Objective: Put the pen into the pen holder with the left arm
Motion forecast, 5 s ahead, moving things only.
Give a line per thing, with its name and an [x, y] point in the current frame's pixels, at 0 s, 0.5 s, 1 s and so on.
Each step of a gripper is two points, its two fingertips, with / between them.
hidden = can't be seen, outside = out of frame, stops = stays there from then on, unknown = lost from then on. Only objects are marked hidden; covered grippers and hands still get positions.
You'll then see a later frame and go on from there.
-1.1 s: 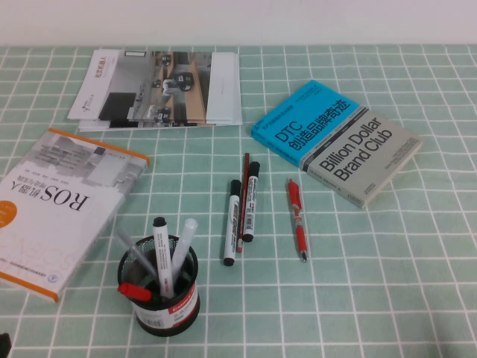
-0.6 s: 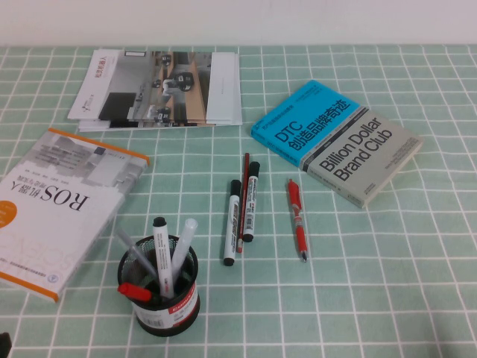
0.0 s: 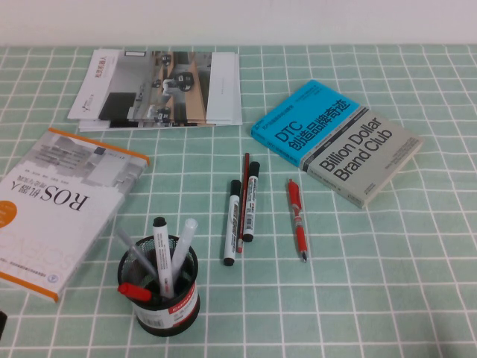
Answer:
white marker with black cap: [233, 222] [233, 222] [233, 222] [233, 222] [233, 222] [231, 222] [227, 221] [223, 221] [220, 221] [218, 221] [232, 130]
robot's left gripper: outside outside [155, 165]/[155, 165] [220, 181]/[223, 182] [218, 185]/[239, 189] [217, 205]/[237, 210] [220, 215]/[240, 220] [214, 212]/[233, 218] [213, 213]/[231, 219] [216, 217]/[223, 220] [235, 140]/[242, 143]

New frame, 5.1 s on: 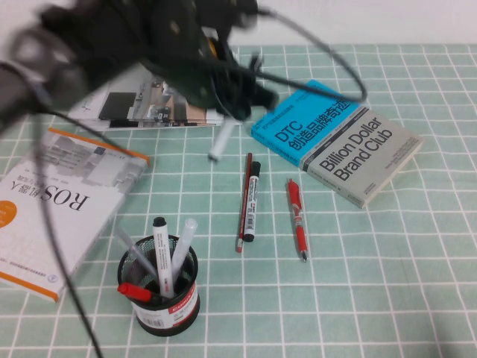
white marker with black cap: [236, 107] [187, 92] [186, 140] [184, 188] [183, 236] hidden [162, 293] stops
robot's left gripper: [235, 104]/[243, 107] [185, 90]/[195, 93] [164, 193]/[173, 198] [169, 223]/[178, 228] [182, 230]/[190, 235] [170, 227]/[200, 242] [128, 240]/[129, 240] [81, 285]/[81, 286] [75, 288]/[76, 289] outside outside

